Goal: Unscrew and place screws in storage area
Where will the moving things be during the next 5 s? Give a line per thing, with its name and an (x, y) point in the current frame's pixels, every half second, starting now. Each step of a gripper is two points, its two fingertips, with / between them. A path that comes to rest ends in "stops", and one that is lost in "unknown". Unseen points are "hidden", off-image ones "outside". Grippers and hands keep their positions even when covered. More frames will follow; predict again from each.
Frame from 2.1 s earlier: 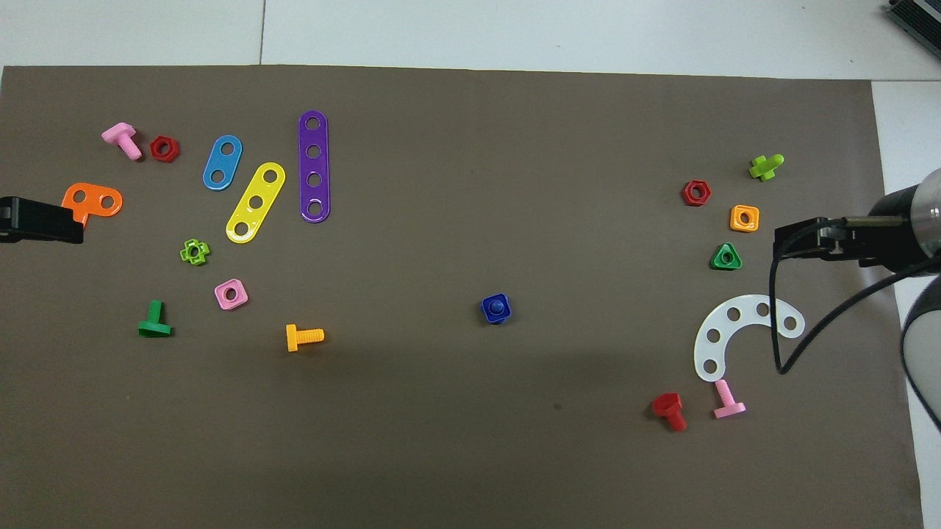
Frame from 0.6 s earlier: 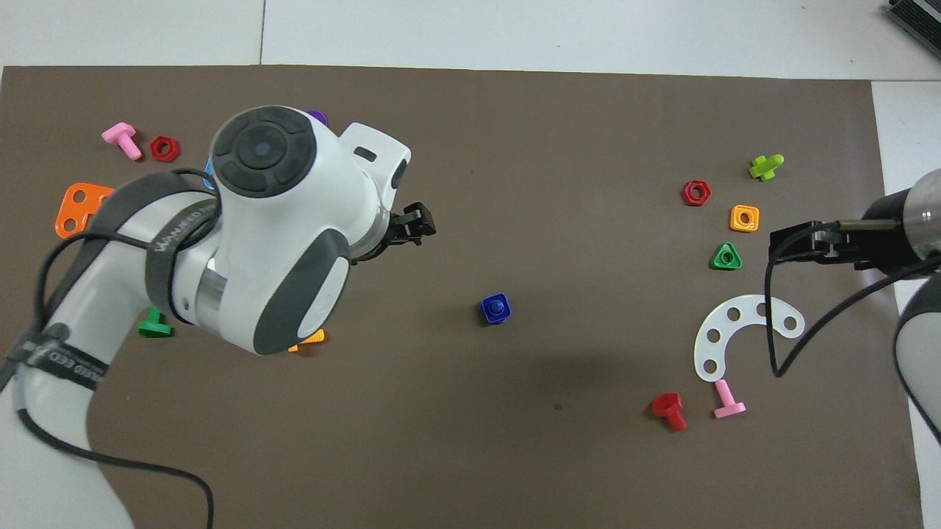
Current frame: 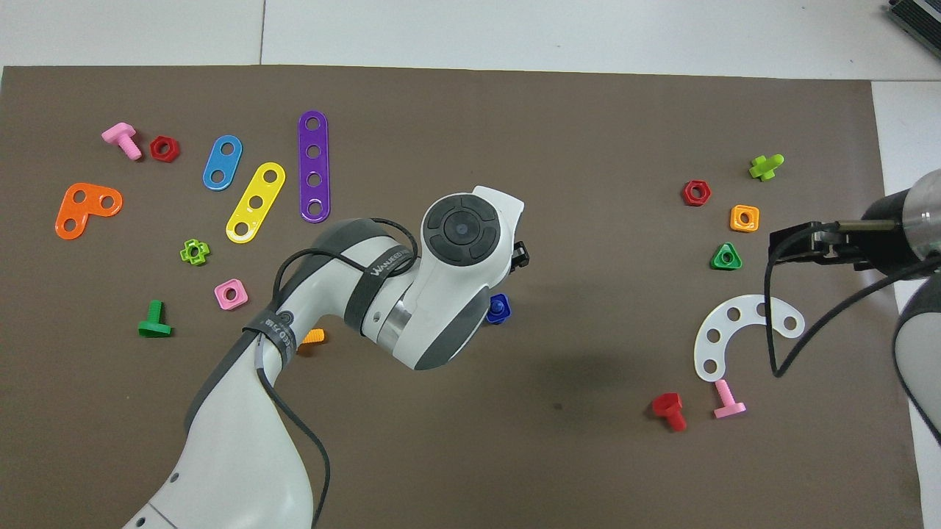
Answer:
blue square nut: (496, 309) (496, 309) hidden hidden hidden hidden (384, 233) (308, 245) (301, 266) stops
robot's left gripper: (501, 267)/(457, 286) (508, 279)/(468, 296) (513, 295)/(476, 310) (506, 298)/(483, 307) (505, 297)/(482, 306) (486, 260)/(461, 272) (368, 209)/(341, 219) (317, 247)/(292, 248) (313, 260)/(273, 258) (250, 240)/(196, 241) (139, 245)/(73, 250)
robot's right gripper: (854, 259)/(776, 255) (853, 262)/(775, 258) (853, 264)/(775, 259) (853, 265)/(774, 260) (853, 264)/(774, 260) (832, 262)/(753, 257) (739, 264)/(667, 267) (609, 268)/(548, 269) (538, 278)/(484, 278) (520, 294)/(475, 296) (511, 304)/(479, 307)

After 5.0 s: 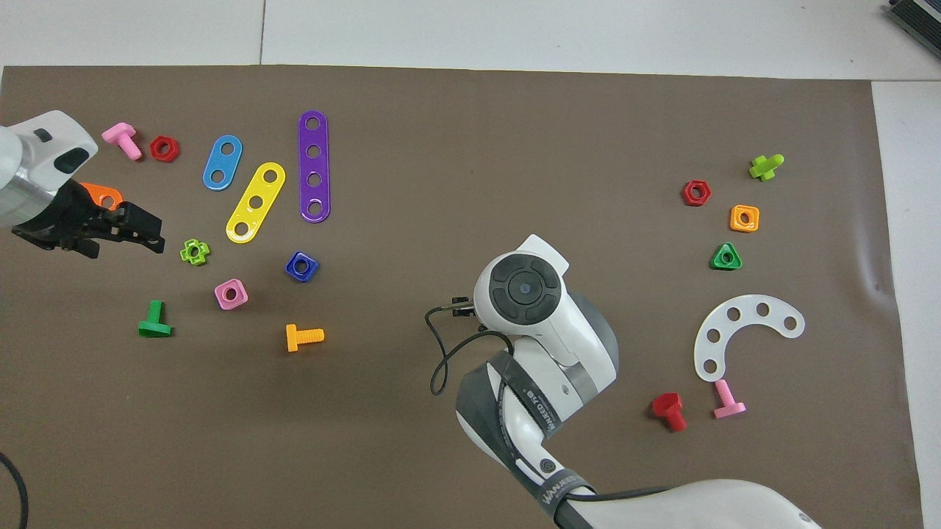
blue triangle-head screw: hidden hidden (576, 278) (643, 263) (669, 261) stops
robot's left gripper: (132, 244)/(64, 249) (75, 206)/outside (58, 202)/outside (63, 207)/outside (54, 209)/outside stops
robot's right gripper: (511, 304)/(479, 307) (505, 299)/(494, 300) (589, 264)/(578, 264) (669, 254)/(659, 254) (684, 257)/(674, 257) (720, 253)/(669, 250) (782, 250)/(715, 245) (840, 236)/(761, 231) (865, 232)/(781, 226) (866, 237)/(783, 230) (857, 239)/(775, 233)

